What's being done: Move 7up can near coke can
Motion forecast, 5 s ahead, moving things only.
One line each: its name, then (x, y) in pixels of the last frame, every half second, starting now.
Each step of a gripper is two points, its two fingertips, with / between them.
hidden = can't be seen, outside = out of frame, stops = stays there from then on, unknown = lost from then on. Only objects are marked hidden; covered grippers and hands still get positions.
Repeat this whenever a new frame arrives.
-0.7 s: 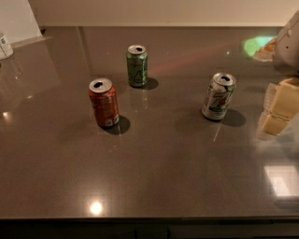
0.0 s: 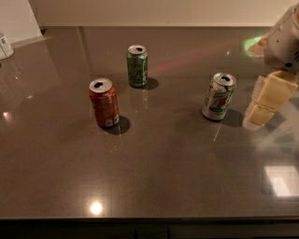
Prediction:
silver 7up can: (218, 97) (218, 97) (218, 97) (218, 97) (218, 97) (217, 97) (206, 94) (184, 90) (158, 93) (137, 98) (131, 103)
robot gripper: (249, 126)/(249, 52) (235, 114)/(245, 51) (226, 111)/(240, 55) (220, 113)/(235, 62) (215, 108)/(228, 71) (212, 102)/(222, 78) (201, 98)/(209, 76) (180, 94)/(187, 71) (154, 96)/(159, 73) (133, 102)/(137, 78) (126, 107)/(130, 83)

